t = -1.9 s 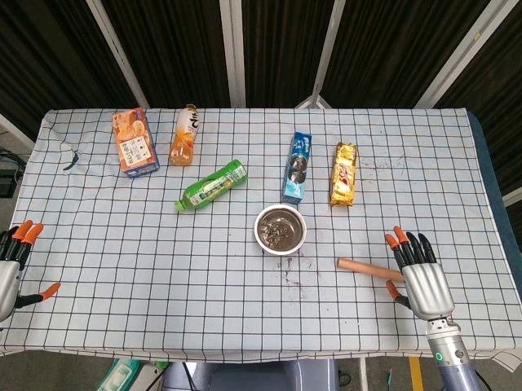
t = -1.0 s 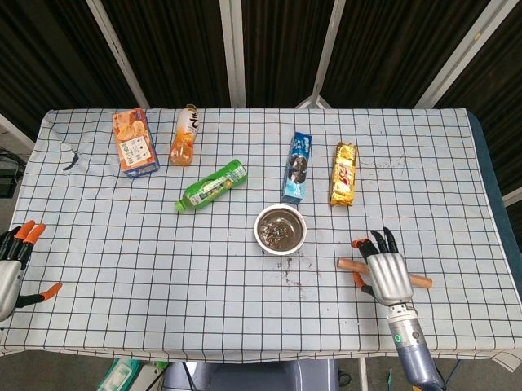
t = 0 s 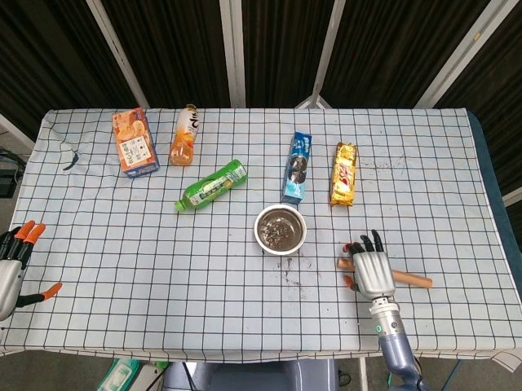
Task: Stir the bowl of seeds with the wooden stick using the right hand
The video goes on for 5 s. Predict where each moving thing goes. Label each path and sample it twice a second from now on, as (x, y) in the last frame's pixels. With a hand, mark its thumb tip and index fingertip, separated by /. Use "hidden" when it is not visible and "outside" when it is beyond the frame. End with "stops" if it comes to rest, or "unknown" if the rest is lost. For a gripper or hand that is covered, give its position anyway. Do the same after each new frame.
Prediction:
wooden stick: (385, 273) (385, 273) (385, 273) (387, 275) (388, 280) (376, 275) (380, 261) (386, 243) (384, 217) (362, 201) (320, 205)
right robot hand: (345, 276)/(343, 249) (347, 272)/(347, 252) (350, 270)/(351, 254) (352, 270)/(354, 258) (354, 273)/(356, 261) (347, 268)/(351, 255) (360, 249)/(368, 236) (378, 229)/(388, 215) (385, 207)/(399, 192) (364, 194)/(379, 179) (321, 196)/(334, 182)

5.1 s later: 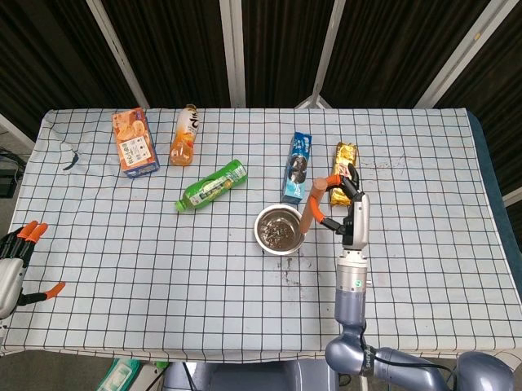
wooden stick: (312, 206) (294, 208) (286, 213) (284, 216) (286, 218) (287, 210) (287, 214) (285, 216) (299, 208) (348, 210) (388, 248)
right robot hand: (312, 197)/(325, 182) (294, 198)/(305, 184) (283, 204)/(294, 191) (281, 208)/(292, 195) (283, 211)/(294, 198) (284, 204)/(296, 190) (284, 206)/(295, 193) (282, 209)/(292, 196) (294, 204)/(305, 189) (338, 211)/(346, 194) (367, 253)/(370, 239)

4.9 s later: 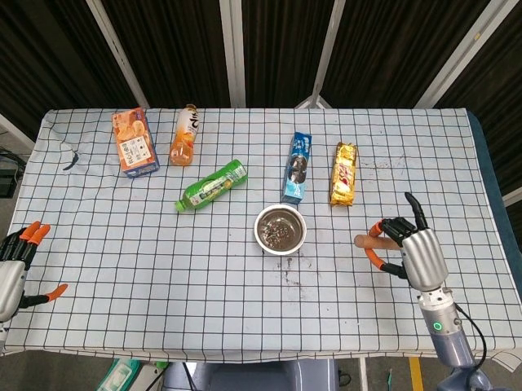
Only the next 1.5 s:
wooden stick: (387, 244) (395, 266) (387, 265) (383, 264)
right robot hand: (366, 248)/(370, 235) (372, 272)/(371, 257) (373, 285)/(363, 252) (374, 293)/(359, 249)

